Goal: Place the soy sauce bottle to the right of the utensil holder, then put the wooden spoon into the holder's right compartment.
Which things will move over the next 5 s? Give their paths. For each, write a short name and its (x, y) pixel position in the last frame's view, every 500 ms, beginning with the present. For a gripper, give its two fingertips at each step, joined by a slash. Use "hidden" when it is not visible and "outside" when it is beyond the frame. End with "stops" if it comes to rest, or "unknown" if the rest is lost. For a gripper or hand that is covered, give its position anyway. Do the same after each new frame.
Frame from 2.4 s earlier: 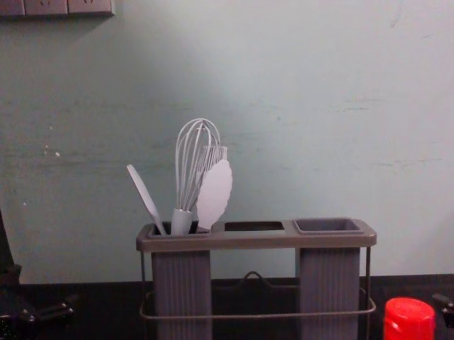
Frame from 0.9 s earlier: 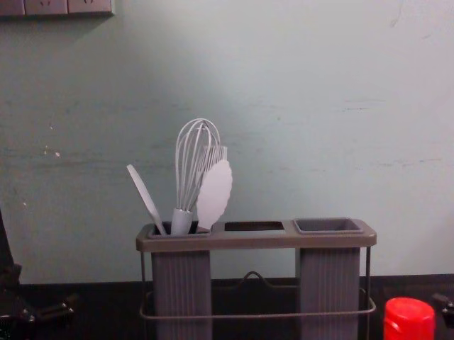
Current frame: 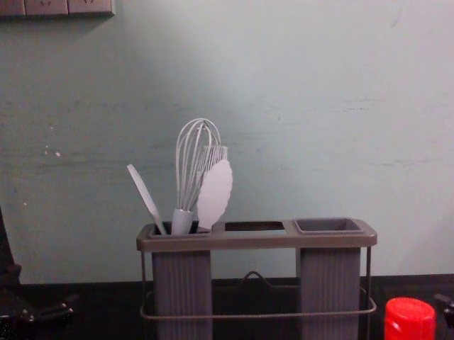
red-capped soy sauce bottle: (409, 329) (409, 329) (409, 329) (409, 329) (409, 329) (409, 329) (410, 330) (411, 323) (419, 308) (433, 292) (422, 288)
right gripper: (438, 299)/(453, 273) outside outside outside outside (363, 339)/(434, 308) (370, 335)/(429, 311) (380, 311)/(431, 295) (394, 276)/(441, 263) (413, 240)/(452, 230) (404, 233)/(442, 226)

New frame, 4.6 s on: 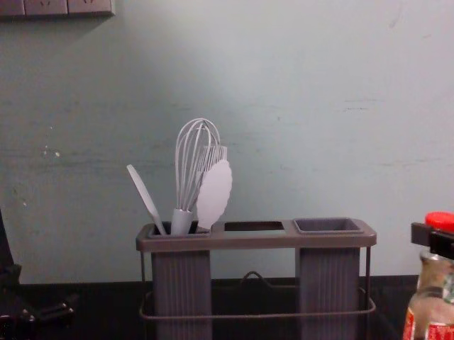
red-capped soy sauce bottle: (436, 288) (419, 288) (416, 293) stops
right gripper: (417, 233)/(453, 224) (401, 233)/(438, 226) (395, 239)/(424, 230) (392, 238)/(436, 225) (398, 250)/(450, 232) (382, 279)/(438, 262) (360, 311)/(419, 297) (349, 333)/(409, 328) outside outside outside

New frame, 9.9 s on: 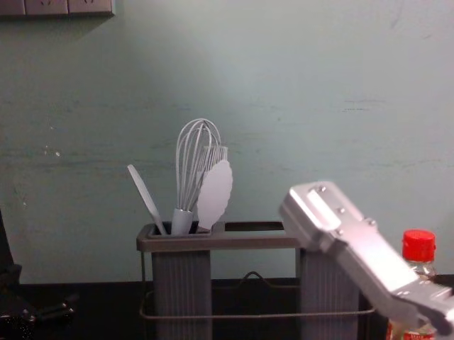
wooden spoon: hidden (312, 324) (356, 293) (409, 255) (409, 254) (405, 237) (372, 183) (319, 137) (296, 128) (294, 156) (303, 191)
right gripper: outside (268, 339)/(336, 309) (299, 285)/(365, 245) (340, 220)/(409, 182) (340, 218)/(408, 181) (332, 190)/(399, 156) (301, 123)/(364, 94) (260, 84)/(316, 58) (243, 78)/(296, 56) (244, 105)/(295, 84) (252, 138)/(303, 117)

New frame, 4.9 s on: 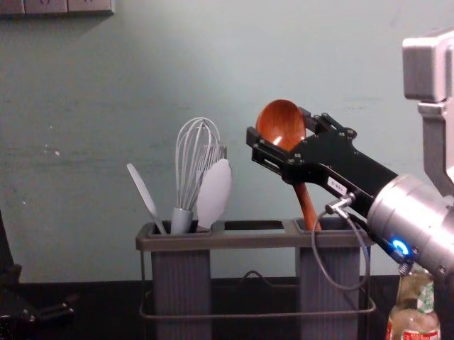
wooden spoon: (300, 186) (313, 212) (314, 227) (306, 227) stops
right gripper: (252, 136)/(302, 115) (254, 144)/(307, 123) (258, 147)/(313, 125) (307, 126)/(365, 104) (384, 133)/(431, 111) (420, 187)/(453, 164) (429, 254)/(453, 230) stops

